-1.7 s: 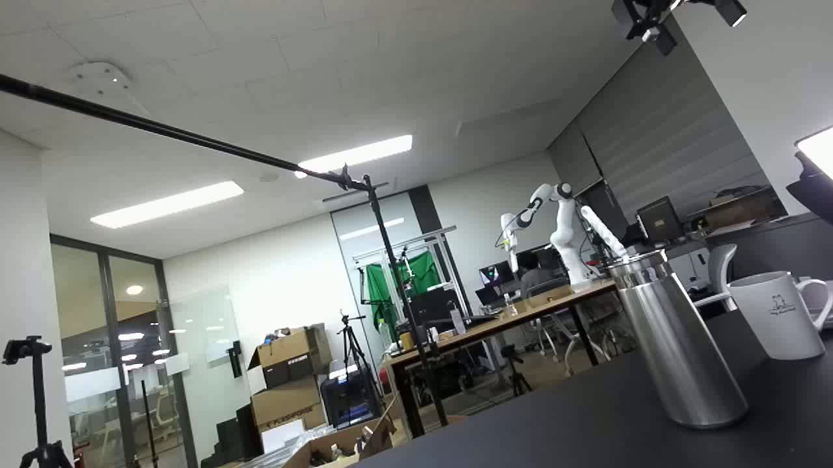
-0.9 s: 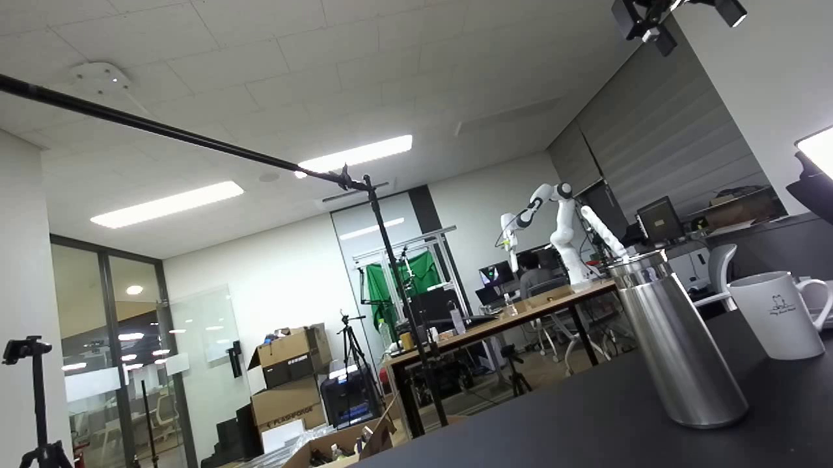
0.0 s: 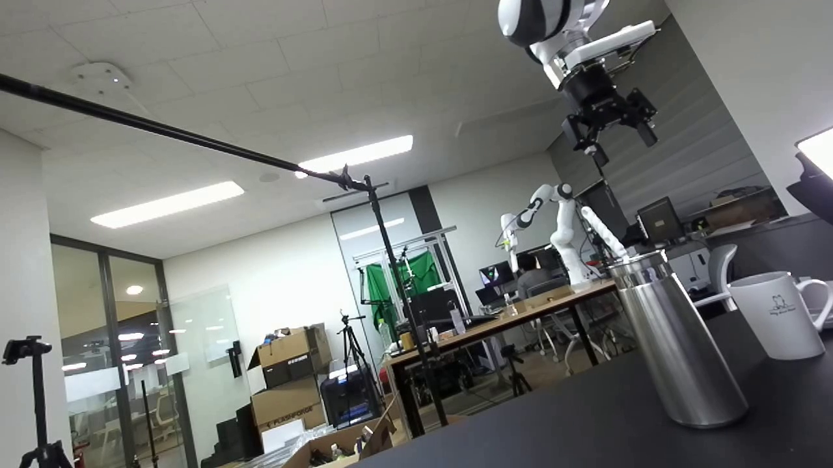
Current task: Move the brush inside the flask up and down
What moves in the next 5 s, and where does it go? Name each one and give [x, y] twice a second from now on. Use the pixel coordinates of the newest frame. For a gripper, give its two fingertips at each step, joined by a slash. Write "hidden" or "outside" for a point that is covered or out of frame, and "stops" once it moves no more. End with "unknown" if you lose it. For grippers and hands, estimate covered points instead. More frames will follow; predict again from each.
white bottle brush: [638, 283] [638, 283] [638, 283] [638, 283] [639, 282] [644, 270] [647, 250] [644, 231] [676, 249] [674, 247] [653, 223]
stainless steel flask: [679, 338] [679, 338] [679, 338] [679, 338] [679, 338] [681, 338] [685, 336] [689, 334] [707, 323] stops
gripper: [650, 145]/[607, 163] [624, 168]/[585, 186] [622, 197]/[584, 215] [615, 212]/[586, 225] [603, 223]/[593, 227] [616, 212]/[609, 215] [623, 187]/[616, 189] [610, 146]/[603, 149] [657, 178]/[650, 181] [649, 174]/[643, 177] [622, 140]/[616, 143]

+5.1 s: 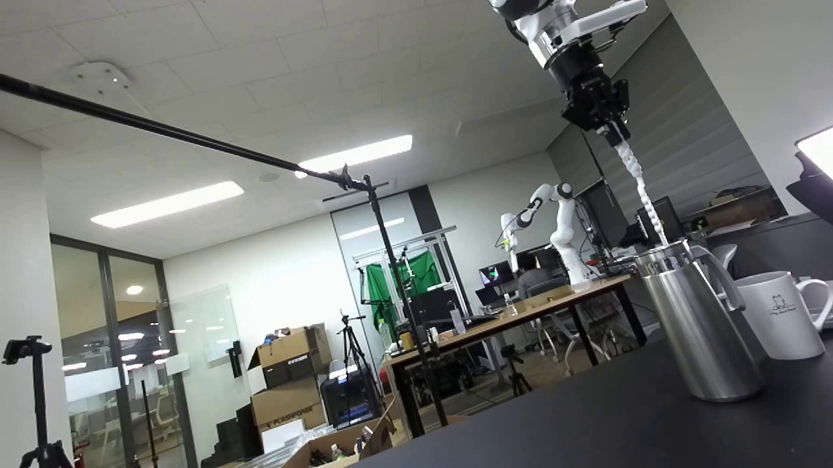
white bottle brush: [652, 218] [675, 252] [662, 235] [664, 230] [685, 259] [671, 237] [695, 258] [697, 238] [696, 225] [710, 246] [714, 255]
stainless steel flask: [703, 320] [705, 318] [705, 317] [705, 317] [705, 317] [707, 317] [714, 315] [738, 309] [752, 306] stops
gripper: [624, 141]/[618, 144] [652, 181]/[645, 184] [635, 162]/[629, 165] [638, 147]/[631, 150] [666, 193]/[659, 196] [641, 148]/[634, 151] [665, 179]/[657, 182] [667, 171]/[661, 175] [649, 141]/[643, 145] [682, 195]/[675, 199] [671, 180]/[664, 183]

